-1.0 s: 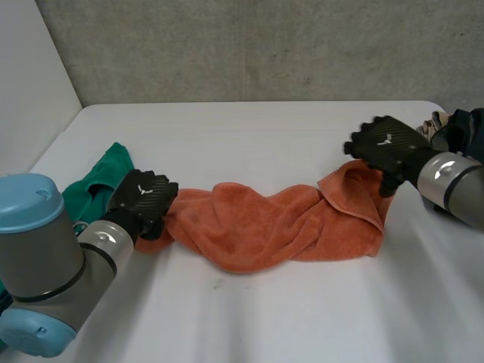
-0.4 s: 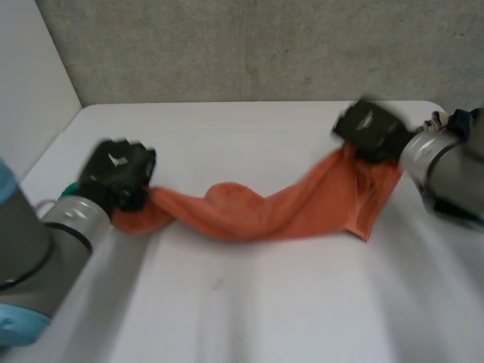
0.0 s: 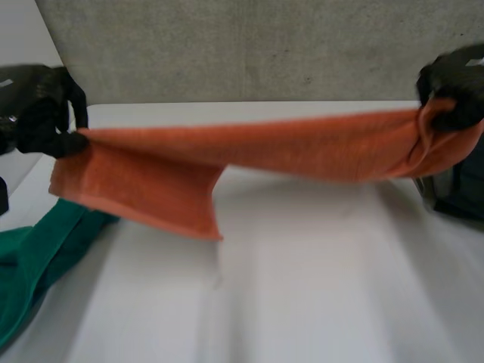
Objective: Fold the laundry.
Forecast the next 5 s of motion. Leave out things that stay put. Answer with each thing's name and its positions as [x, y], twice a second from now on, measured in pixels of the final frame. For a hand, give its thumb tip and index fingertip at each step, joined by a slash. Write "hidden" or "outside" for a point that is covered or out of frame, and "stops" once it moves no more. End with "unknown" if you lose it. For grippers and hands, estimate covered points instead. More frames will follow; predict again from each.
orange towel: [253, 160] [253, 197] [253, 201] [257, 198] [261, 197] [264, 198] [264, 199] [265, 201] [251, 193] [207, 178] [165, 162]
left robot hand: [85, 141]/[83, 126] [140, 186]/[141, 152] [167, 287]/[193, 228] [171, 255]/[187, 218] [167, 226]/[180, 201] [164, 212]/[176, 190] [165, 205]/[176, 184] [167, 198]/[176, 178] [133, 162]/[138, 145] [116, 115]/[121, 100] [111, 88]/[116, 71]
right robot hand: [434, 123]/[423, 102] [369, 137]/[366, 117] [361, 169]/[353, 149] [359, 180]/[351, 160] [361, 180]/[353, 160] [364, 184]/[354, 164] [365, 198]/[352, 177] [366, 211]/[350, 191] [387, 127]/[377, 108] [377, 92]/[370, 49] [313, 170]/[300, 118]

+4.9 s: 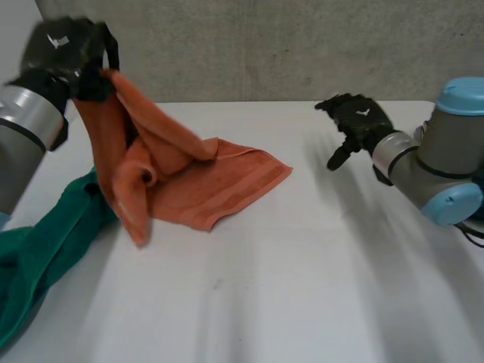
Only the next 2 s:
orange towel: [172, 168] [135, 140] [200, 166] [217, 165] [234, 164]
left robot hand: [111, 88]/[116, 71] outside [53, 127]/[56, 107] [73, 146]/[78, 129] [94, 165]/[101, 151]
right robot hand: [330, 166]/[316, 107] [241, 183]/[237, 165] [392, 102]/[377, 81] [385, 136]/[375, 118] [379, 170]/[374, 155]

